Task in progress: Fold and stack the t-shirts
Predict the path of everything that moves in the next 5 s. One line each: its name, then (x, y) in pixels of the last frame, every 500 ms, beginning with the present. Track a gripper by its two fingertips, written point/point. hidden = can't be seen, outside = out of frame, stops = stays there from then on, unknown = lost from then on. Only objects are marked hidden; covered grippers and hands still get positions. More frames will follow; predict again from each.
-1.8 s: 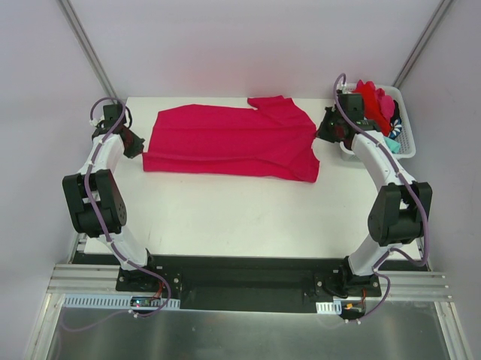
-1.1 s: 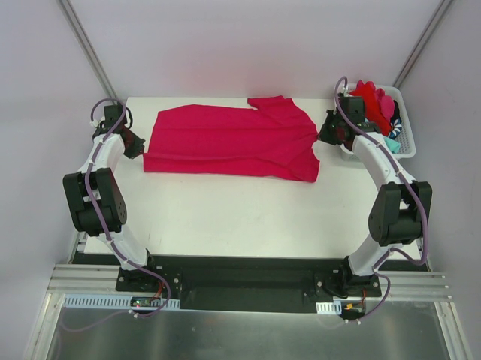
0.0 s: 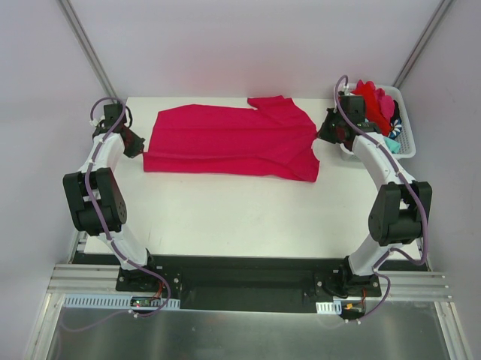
robot's left gripper: (140, 151)/(140, 151) (140, 149)/(141, 148) (141, 147)/(142, 147) (144, 145)/(144, 144) (147, 146)/(147, 146) (145, 145)/(145, 145) (145, 146)/(145, 146) (136, 152)/(152, 137) (129, 145)/(148, 127) (131, 166)/(149, 148) (135, 167)/(152, 150)
robot's right gripper: (318, 135)/(318, 135) (316, 137)/(316, 137) (314, 136)/(314, 136) (315, 133)/(315, 133) (314, 131)/(314, 131) (313, 133)/(313, 133) (312, 133)/(312, 133) (298, 127)/(317, 132) (265, 157)/(284, 161) (289, 167)/(309, 172) (310, 175)/(321, 174)

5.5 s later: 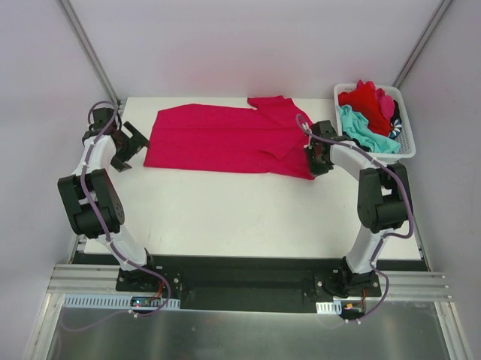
crimson t-shirt: (235, 138) (235, 138) (235, 138) (235, 138) (237, 139) (237, 139) (237, 139) (237, 140) (237, 144) (239, 156) (240, 171)
robot's left gripper: (131, 165)/(148, 147) (130, 165)/(148, 148) (130, 165)/(148, 148) (130, 165)/(148, 148) (131, 167)/(149, 149) (143, 170)/(159, 152) (158, 158)/(172, 139) (153, 170)/(167, 151) (149, 174)/(165, 156) (145, 195)/(161, 176) (141, 214)/(157, 194)
robot's right gripper: (314, 175)/(315, 175) (313, 172)/(320, 171) (307, 175)/(315, 174) (314, 176)/(314, 176) (318, 175)/(322, 174) (299, 148)/(320, 156) (288, 154)/(305, 166) (288, 155)/(306, 166) (290, 163)/(309, 174) (292, 177)/(312, 187) (293, 196)/(314, 206)

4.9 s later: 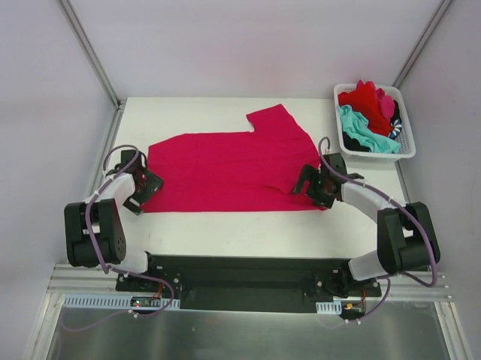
crimson t-shirt: (240, 169) (241, 181) (242, 185) (243, 186) stops
robot's left gripper: (141, 211)/(157, 191) (135, 225)/(152, 205) (132, 227)/(149, 206) (136, 172)/(155, 151) (144, 180)/(163, 160) (145, 181)/(164, 162) (145, 181)/(164, 162) (146, 185)/(165, 166) (160, 189)/(179, 172) (165, 210)/(184, 194) (159, 214)/(177, 196)
robot's right gripper: (293, 193)/(313, 203) (297, 210)/(318, 221) (301, 217)/(324, 227) (300, 180)/(321, 195) (290, 204)/(304, 213) (294, 209)/(297, 211) (292, 193)/(292, 193) (271, 170)/(286, 171) (288, 176)/(312, 183) (287, 203)/(309, 212) (292, 213)/(315, 222)

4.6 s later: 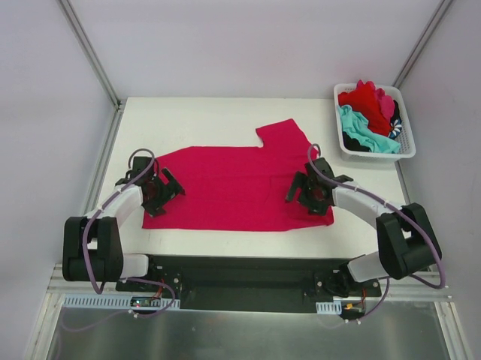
crimson t-shirt: (242, 185) (242, 190) (243, 196) stops
robot's left gripper: (165, 210)/(184, 194) (156, 216)/(175, 198) (152, 226)/(171, 207) (134, 145)/(157, 128) (145, 161)/(160, 149) (148, 166)/(163, 156) (157, 168)/(169, 161) (165, 167)/(166, 167) (159, 181)/(180, 177) (165, 162)/(184, 155) (173, 184)/(183, 178)
robot's right gripper: (286, 202)/(308, 212) (293, 216)/(316, 225) (296, 226)/(320, 234) (283, 147)/(309, 151) (284, 141)/(307, 145) (287, 135)/(308, 140) (277, 139)/(299, 143) (259, 148)/(281, 151) (256, 153)/(277, 156) (256, 159)/(278, 161) (256, 160)/(278, 163)

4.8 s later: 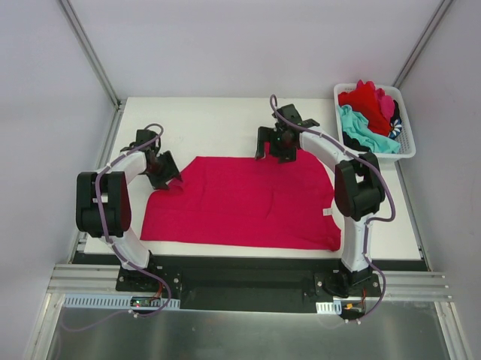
robot's left gripper: (170, 186)/(182, 180) (176, 183)/(182, 179) (169, 159)/(170, 159) (144, 148)/(166, 145) (142, 142)/(162, 137) (148, 151)/(166, 145) (149, 151)/(167, 144) (150, 151)/(167, 144) (153, 155)/(165, 149) (159, 155)/(166, 151) (162, 152)/(163, 152)
robot's right gripper: (256, 159)/(278, 162) (257, 163)/(278, 166) (258, 166)/(280, 169) (259, 167)/(281, 169) (289, 119)/(311, 125) (288, 130)/(307, 135) (288, 126)/(298, 130) (294, 130)/(294, 130) stops

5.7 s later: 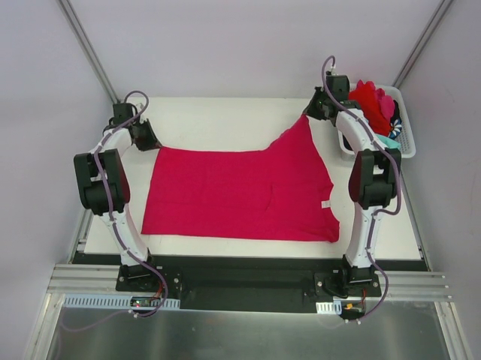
crimson t-shirt: (242, 191) (241, 189) (240, 191) (240, 193) (239, 196) (239, 200) (240, 205) stops
robot's left gripper: (161, 145)/(162, 145) (152, 145)/(152, 145) (153, 148)/(153, 147) (151, 149)/(152, 149) (150, 153)/(150, 153) (147, 158)/(147, 158) (147, 168)/(148, 168) (146, 175)/(146, 175) (142, 180)/(143, 180) (140, 188)/(141, 188) (114, 181)/(140, 174)
robot's right gripper: (305, 112)/(305, 112) (309, 116)/(309, 116) (316, 125)/(316, 125) (320, 130)/(320, 130) (323, 140)/(323, 140) (326, 157)/(326, 157) (327, 174)/(327, 174) (328, 188)/(328, 188) (328, 198)/(328, 198) (326, 208)/(327, 208) (316, 208)/(336, 214)

